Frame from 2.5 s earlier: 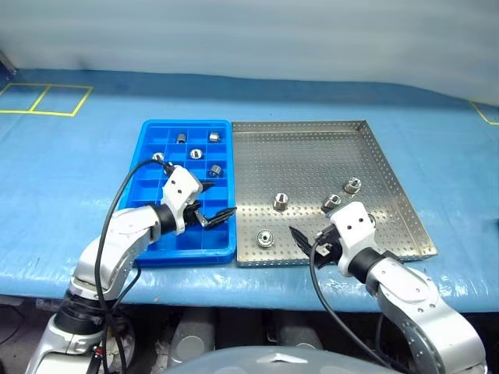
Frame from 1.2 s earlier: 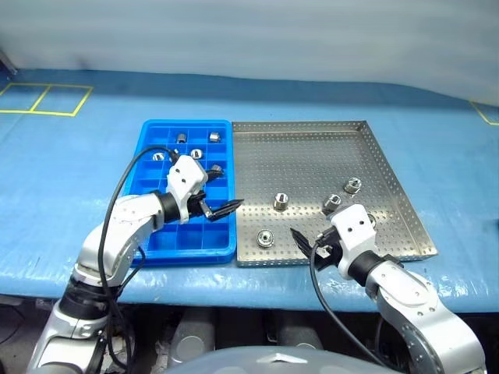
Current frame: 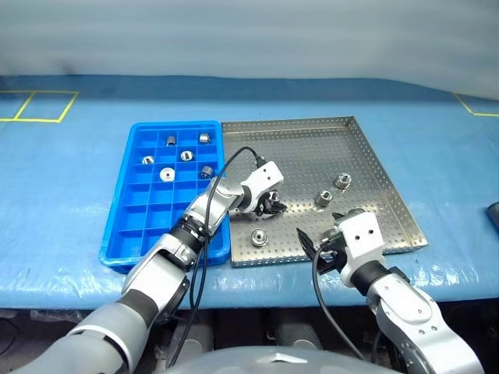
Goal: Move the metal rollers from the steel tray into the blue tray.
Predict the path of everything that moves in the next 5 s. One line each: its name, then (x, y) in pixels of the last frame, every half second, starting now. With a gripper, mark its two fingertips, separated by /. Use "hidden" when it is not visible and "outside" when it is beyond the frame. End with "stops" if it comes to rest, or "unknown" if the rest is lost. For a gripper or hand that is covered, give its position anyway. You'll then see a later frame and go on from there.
metal roller: (274, 198) (268, 171) (184, 161) (167, 178) hidden hidden hidden (141, 196) (138, 198) (142, 196) hidden
metal roller: (259, 238) (259, 238) hidden hidden hidden hidden hidden (261, 238) (258, 226) (248, 173) (198, 181)
metal roller: (324, 199) (324, 199) (342, 207) (351, 212) (348, 210) (341, 207) (333, 203) (327, 200) (324, 199) hidden (343, 208)
metal roller: (356, 216) hidden (374, 228) (384, 235) (381, 233) (374, 228) (366, 222) (360, 218) (358, 217) (360, 219) (376, 229)
metal roller: (343, 182) (343, 182) (363, 191) (373, 196) (370, 195) (362, 191) (353, 186) (346, 183) (344, 182) (347, 184) (364, 192)
left gripper: (278, 194)/(287, 207) (270, 162)/(286, 177) (179, 155)/(197, 157) (161, 176)/(179, 176) (156, 165)/(191, 167) (193, 181)/(218, 191) (232, 208)/(242, 226) (264, 230)/(261, 254) (264, 220)/(264, 236) (252, 161)/(264, 174) (194, 171)/(211, 179)
right gripper: (296, 228)/(332, 213) (288, 221)/(322, 203) (243, 216)/(270, 190) (237, 223)/(259, 195) (247, 220)/(274, 195) (262, 221)/(292, 201) (274, 225)/(307, 208) (284, 227)/(318, 212) (280, 224)/(315, 207) (266, 216)/(298, 196) (243, 216)/(269, 190)

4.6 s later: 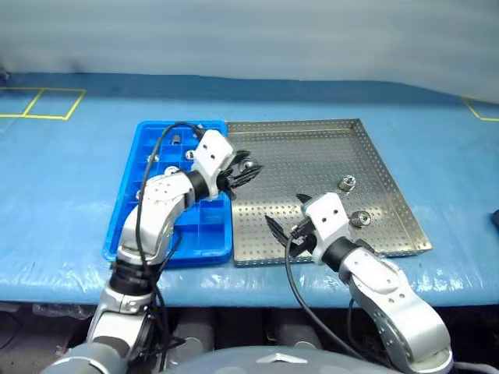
metal roller: (143, 196) hidden hidden hidden (132, 200) (125, 204) (118, 209) (115, 211) (115, 210) hidden hidden
metal roller: (247, 166) (195, 184) (182, 199) hidden (154, 217) (149, 221) (142, 225) (140, 227) (140, 226) hidden (182, 207)
metal roller: hidden hidden hidden hidden (329, 235) (324, 232) (318, 230) (317, 231) (323, 191) (248, 165) (188, 193)
metal roller: hidden (345, 209) (351, 212) (349, 210) (328, 201) hidden hidden (303, 192) (305, 192) (328, 200) (348, 210)
metal roller: (360, 219) (377, 230) (384, 235) (381, 233) (362, 219) (345, 210) (338, 207) (335, 206) (336, 206) (361, 220) (381, 234)
metal roller: (347, 184) (366, 193) (374, 197) (370, 195) (348, 184) (330, 176) (322, 173) (320, 172) (320, 172) (347, 184) (370, 195)
left gripper: (250, 153)/(264, 166) (191, 174)/(208, 182) (185, 184)/(204, 192) (208, 160)/(233, 176) (269, 164)/(296, 183) (314, 190)/(333, 209) (323, 213)/(332, 233) (320, 222)/(319, 240) (317, 184)/(331, 202) (243, 159)/(260, 173) (181, 188)/(199, 198)
right gripper: (264, 215)/(296, 195) (242, 218)/(267, 191) (242, 223)/(266, 196) (265, 221)/(294, 199) (304, 228)/(341, 216) (321, 238)/(363, 231) (322, 243)/(364, 236) (321, 242)/(363, 235) (305, 232)/(345, 221) (260, 220)/(291, 197) (223, 221)/(244, 190)

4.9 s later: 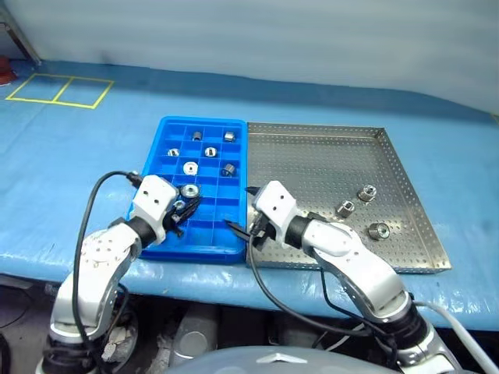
metal roller: hidden hidden (190, 179) (188, 179) (166, 185) (143, 195) (143, 195) (144, 194) (154, 189) (183, 180) (207, 174)
metal roller: (179, 207) (196, 202) (206, 199) (204, 199) hidden (164, 213) (164, 213) (165, 212) (175, 209) (200, 200) (221, 196)
metal roller: (189, 192) (176, 201) (170, 206) hidden hidden (137, 239) (137, 239) (139, 239) (147, 233) hidden hidden
metal roller: (345, 209) (364, 220) (376, 227) (373, 226) (359, 217) hidden (324, 197) (299, 175) (258, 162) (236, 170) (248, 182)
metal roller: (378, 231) (397, 247) (409, 257) (407, 254) (388, 238) (363, 221) (363, 221) (364, 221) (374, 228) (403, 251) (430, 275)
metal roller: (367, 193) (388, 207) (401, 215) (399, 213) (382, 203) hidden hidden (351, 185) (362, 191) (395, 209) (425, 231)
left gripper: (183, 187)/(201, 197) (169, 197)/(188, 206) (165, 198)/(185, 209) (180, 183)/(209, 199) (235, 178)/(264, 199) (268, 187)/(296, 213) (270, 193)/(297, 219) (257, 185)/(285, 209) (226, 178)/(257, 196) (198, 191)/(229, 207) (200, 191)/(232, 207)
right gripper: (225, 220)/(245, 189) (216, 229)/(235, 196) (216, 233)/(236, 201) (235, 219)/(260, 192) (290, 183)/(328, 179) (313, 181)/(352, 182) (309, 184)/(342, 186) (288, 169)/(310, 169) (249, 161)/(267, 156) (225, 168)/(244, 162) (236, 182)/(256, 174)

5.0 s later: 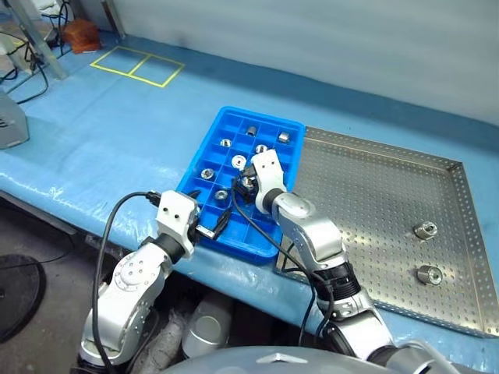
metal roller: (207, 174) (172, 186) (137, 198) (135, 199) (137, 198) (145, 194) (155, 190) (170, 185) (180, 181) (179, 182) (147, 195)
metal roller: (221, 196) (191, 206) (160, 215) (157, 216) (160, 215) (162, 213) hidden hidden (197, 202) (195, 202) (165, 213)
metal roller: hidden hidden (133, 242) (131, 244) (133, 242) (140, 238) (149, 233) (154, 229) hidden hidden (140, 238)
metal roller: (248, 182) (218, 187) (189, 192) (186, 194) (189, 193) (196, 191) (205, 189) (218, 187) (228, 186) (225, 186) hidden
metal roller: (430, 275) (395, 246) (360, 217) (357, 215) (359, 216) (338, 206) (289, 183) (254, 185) (245, 206) (244, 213) hidden
metal roller: (425, 231) (384, 206) (344, 182) (341, 181) (343, 182) (352, 186) (363, 191) (380, 201) (392, 207) (390, 206) (353, 186)
left gripper: (200, 191)/(232, 207) (235, 191)/(264, 214) (271, 192)/(296, 221) (273, 196)/(298, 225) (273, 198)/(298, 227) (257, 193)/(284, 219) (224, 185)/(254, 206) (193, 185)/(225, 204) (190, 182)/(222, 203) (207, 175)/(238, 197) (244, 177)/(271, 203)
right gripper: (236, 182)/(256, 174) (294, 187)/(324, 185) (352, 192)/(392, 196) (343, 208)/(380, 212) (349, 207)/(370, 211) (328, 201)/(348, 201) (278, 179)/(298, 175) (242, 183)/(263, 176) (242, 201)/(265, 193) (263, 199)/(296, 191) (336, 178)/(377, 181)

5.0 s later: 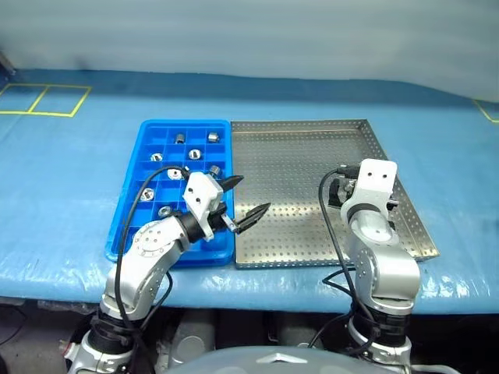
metal roller: (147, 195) (142, 197) (139, 198) (140, 198) (143, 197) (143, 196) (150, 193) (168, 186) (183, 181) (191, 179) (172, 183)
metal roller: (165, 213) (161, 214) (159, 216) (160, 215) (162, 214) (163, 214) hidden (185, 206) (198, 201) (205, 199) (188, 203)
metal roller: (140, 238) (136, 241) (133, 242) (134, 242) (136, 240) (136, 240) (143, 236) (157, 228) (171, 221) (178, 218) hidden
metal roller: hidden (191, 192) (188, 193) (189, 193) (191, 192) (193, 192) (198, 190) (214, 187) (228, 185) (236, 185) (218, 186)
metal roller: hidden hidden (211, 216) (212, 216) (214, 215) hidden (221, 214) (235, 212) hidden hidden (238, 212)
metal roller: (353, 186) hidden hidden hidden hidden (325, 168) (273, 162) (225, 186) (218, 212) (220, 234) (205, 238)
left gripper: (244, 177)/(271, 203) (278, 187)/(301, 221) (279, 193)/(302, 226) (279, 195)/(302, 229) (276, 197)/(301, 229) (268, 195)/(294, 224) (219, 187)/(246, 210) (175, 199)/(206, 221) (172, 210)/(203, 232) (182, 202)/(212, 227) (206, 174)/(232, 201)
right gripper: (336, 178)/(377, 181) (334, 171)/(369, 178) (340, 162)/(373, 172) (335, 167)/(365, 177) (333, 176)/(355, 183) (317, 164)/(338, 165) (262, 165)/(281, 155) (213, 192)/(232, 178) (205, 220)/(225, 203) (207, 234)/(231, 217) (242, 204)/(269, 180)

